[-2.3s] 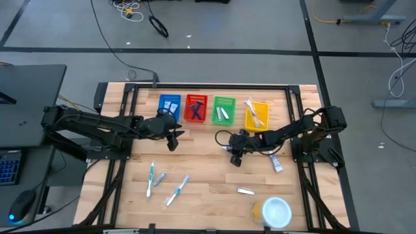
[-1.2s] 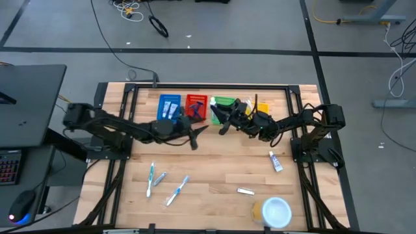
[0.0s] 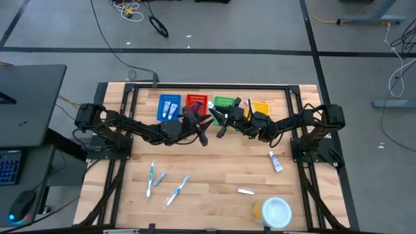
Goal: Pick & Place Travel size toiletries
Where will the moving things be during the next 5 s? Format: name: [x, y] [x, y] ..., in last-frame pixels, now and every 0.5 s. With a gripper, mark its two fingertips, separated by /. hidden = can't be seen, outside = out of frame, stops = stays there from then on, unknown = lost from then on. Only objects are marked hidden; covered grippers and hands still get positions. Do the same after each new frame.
small toothpaste tube: [214, 111] [213, 114] [213, 115] [213, 115] [211, 114] [200, 109] [188, 109] [177, 110] stops
robot's left gripper: [211, 115]/[213, 119] [212, 116]/[214, 119] [211, 115]/[214, 119] [212, 117]/[212, 118] [212, 118]/[212, 118] [201, 112]/[201, 112] [170, 110]/[170, 110] [168, 117]/[168, 117] [166, 116]/[167, 117] [165, 112]/[168, 114] [173, 116]/[176, 120]
robot's right gripper: [210, 109]/[211, 106] [208, 112]/[209, 109] [208, 113]/[209, 110] [208, 113]/[209, 110] [207, 114]/[209, 110] [213, 115]/[217, 109] [216, 128]/[219, 123] [216, 131]/[219, 125] stops

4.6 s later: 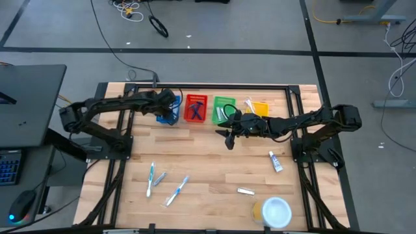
robot's left gripper: [166, 111]/[169, 113] [174, 121]/[177, 124] [176, 127]/[178, 130] [176, 124]/[179, 127] [177, 124]/[180, 127] [177, 125]/[180, 129] [177, 123]/[179, 127] stops
robot's right gripper: [216, 131]/[218, 125] [215, 132]/[217, 126] [222, 162]/[222, 156] [224, 183]/[223, 176] [229, 192]/[231, 186] [244, 195]/[246, 187] [240, 192]/[241, 185] [238, 181]/[238, 178] [220, 123]/[221, 120] [219, 111]/[221, 107] [217, 110]/[219, 106]

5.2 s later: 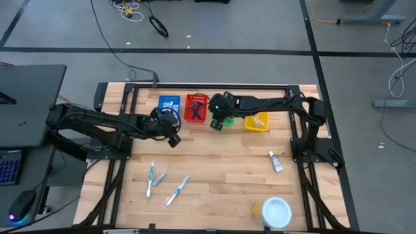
teal and white toothbrush: [150, 179] [150, 179] [150, 179] [150, 179] [149, 179] [156, 174] [173, 163] [186, 154] [197, 146] [199, 144] [202, 142]
robot's left gripper: [177, 122]/[179, 126] [178, 137]/[180, 141] [156, 157]/[160, 159] [152, 164]/[156, 166] [150, 167]/[155, 168] [158, 163]/[159, 164] [182, 148]/[182, 148] [194, 141]/[194, 141] [202, 139]/[202, 139] stops
robot's right gripper: [214, 114]/[216, 109] [208, 139]/[209, 134] [206, 145]/[206, 139] [205, 145]/[205, 139] [204, 144]/[204, 139] [203, 144]/[204, 138] [208, 146]/[208, 140] [204, 149]/[204, 143] [200, 147]/[201, 142] stops

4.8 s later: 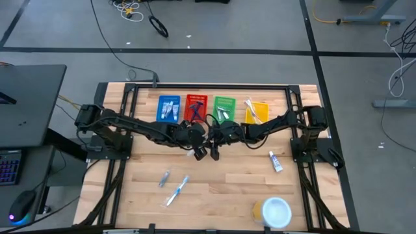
teal and white toothbrush: [200, 143] [204, 140] [227, 126] [242, 119] [256, 115] stops
robot's left gripper: [205, 139]/[205, 139] [204, 139]/[205, 139] [200, 129]/[203, 134] [193, 123]/[197, 129] [193, 120]/[196, 125] [193, 120]/[196, 125] [191, 120]/[194, 126] [182, 127]/[184, 133] [176, 135]/[179, 141] [171, 151]/[173, 157] [177, 160]/[178, 166]
robot's right gripper: [199, 145]/[199, 141] [200, 142]/[200, 141] [214, 133]/[214, 133] [254, 104]/[255, 104] [258, 118]/[259, 117] [257, 117]/[259, 115] [251, 107]/[254, 103] [227, 118]/[228, 113] [222, 138]/[222, 130] [217, 145]/[218, 137] [214, 148]/[215, 139]

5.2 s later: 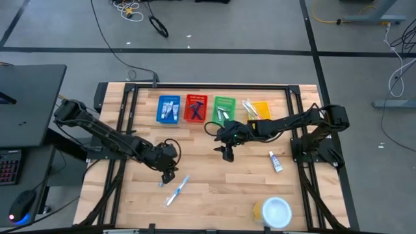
small toothpaste tube: [276, 162] [276, 162] [276, 162] [276, 162] [276, 162] [276, 161] [271, 157] [246, 142] [220, 126] [210, 118] [211, 114]
robot's left gripper: [176, 164]/[178, 169] [175, 167]/[177, 172] [175, 167]/[177, 172] [176, 165]/[178, 171] [176, 165]/[177, 171] [178, 160]/[179, 166] [179, 158]/[180, 164] [179, 157]/[180, 163] [181, 147]/[184, 153] [194, 120]/[197, 126] [203, 114]/[206, 120]
robot's right gripper: [215, 149]/[215, 141] [215, 153]/[215, 144] [215, 153]/[215, 144] [215, 153]/[215, 144] [243, 155]/[247, 147] [271, 161]/[278, 155] [272, 163]/[278, 158] [263, 160]/[266, 156] [213, 146]/[213, 142] [209, 107]/[212, 104] [209, 107]/[212, 104]

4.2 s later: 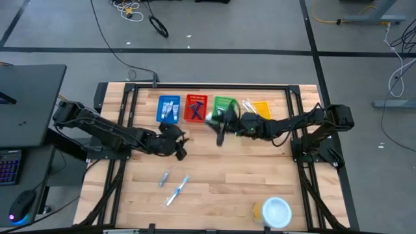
small toothpaste tube: [210, 120] [211, 117] [211, 113] [212, 109] [212, 109] [210, 110] [190, 105] hidden hidden hidden [170, 112]
robot's left gripper: [185, 135]/[188, 140] [195, 114]/[199, 119] [205, 115]/[209, 120] [207, 110]/[211, 115] [209, 113]/[209, 113] [206, 111]/[206, 111] [185, 109]/[185, 109] [168, 118]/[169, 118] [167, 116]/[169, 117] [171, 116]/[174, 118] [175, 141]/[178, 144]
robot's right gripper: [205, 124]/[206, 119] [209, 107]/[212, 103] [209, 108]/[212, 105] [209, 108]/[212, 104] [209, 108]/[212, 104] [208, 113]/[212, 108] [215, 120]/[219, 114] [216, 121]/[220, 115] [214, 127]/[217, 121] [215, 130]/[218, 123] [216, 131]/[219, 124]

